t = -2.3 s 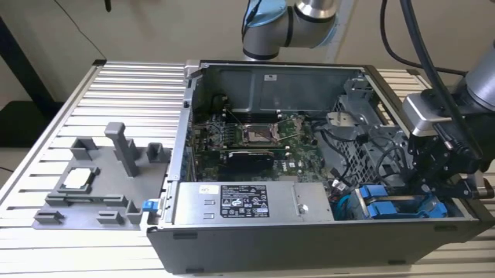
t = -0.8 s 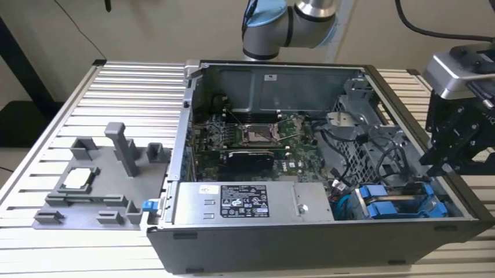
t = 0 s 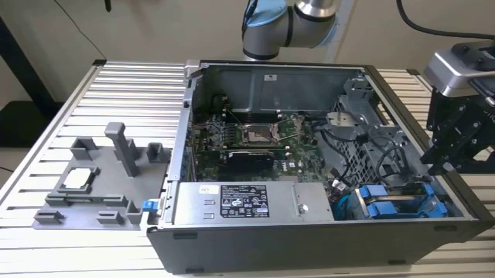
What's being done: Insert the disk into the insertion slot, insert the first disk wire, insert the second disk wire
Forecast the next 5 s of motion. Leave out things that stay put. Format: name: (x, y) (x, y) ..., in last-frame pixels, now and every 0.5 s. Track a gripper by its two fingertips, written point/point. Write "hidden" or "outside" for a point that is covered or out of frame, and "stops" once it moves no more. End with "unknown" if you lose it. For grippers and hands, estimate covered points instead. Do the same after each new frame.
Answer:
gripper: (430, 159)/(437, 169) (429, 158)/(436, 168) (422, 153)/(428, 163) (415, 144)/(420, 154) (406, 136)/(410, 146) (397, 130)/(401, 139) (390, 126)/(394, 135) (389, 129)/(393, 137) (383, 127)/(388, 135) (381, 128)/(386, 136) (379, 127)/(384, 134)

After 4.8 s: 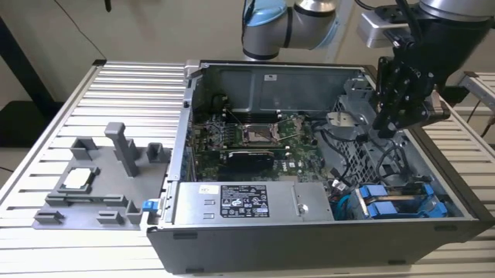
gripper: (380, 127)/(385, 135) (376, 127)/(381, 135) (372, 127)/(377, 135) (370, 129)/(376, 137) (367, 131)/(372, 138) (364, 132)/(370, 139) (361, 134)/(367, 141) stops

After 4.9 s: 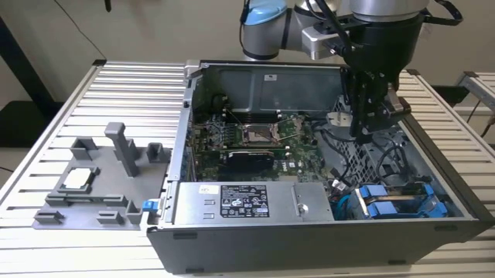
black disk cable with connector: (339, 141) (340, 141) (340, 141) (340, 141) (341, 142) (343, 142) (346, 144) (350, 147) (354, 150) (359, 153) (363, 155)
gripper: (358, 134)/(364, 141) (359, 135)/(363, 140) (360, 136)/(362, 139) (360, 137)/(362, 139) (360, 137)/(362, 139) (362, 139)/(364, 141) (367, 144)/(369, 146) (373, 149)/(375, 152) (379, 156)/(381, 159) (385, 161)/(387, 164) (392, 168)/(394, 171)

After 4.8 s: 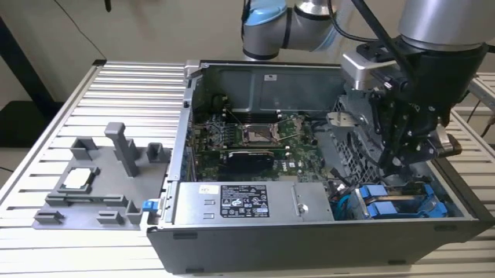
gripper: (389, 165)/(392, 168) (396, 171)/(399, 175) (402, 175)/(405, 179) (402, 175)/(405, 179) (399, 170)/(402, 173) (395, 164)/(398, 167) (394, 164)/(396, 167) (393, 164)/(396, 168) (396, 165)/(398, 168) stops

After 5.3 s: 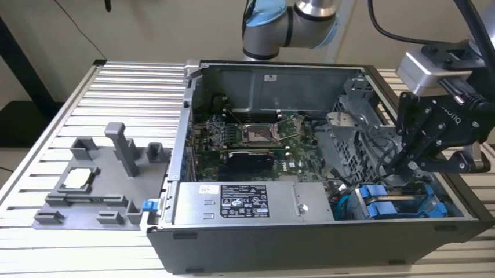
gripper: (400, 165)/(402, 169) (401, 168)/(404, 172) (401, 168)/(404, 172) (401, 168)/(404, 172) (401, 169)/(404, 172) (404, 170)/(406, 174) (407, 173)/(409, 177) (405, 177)/(407, 181) stops

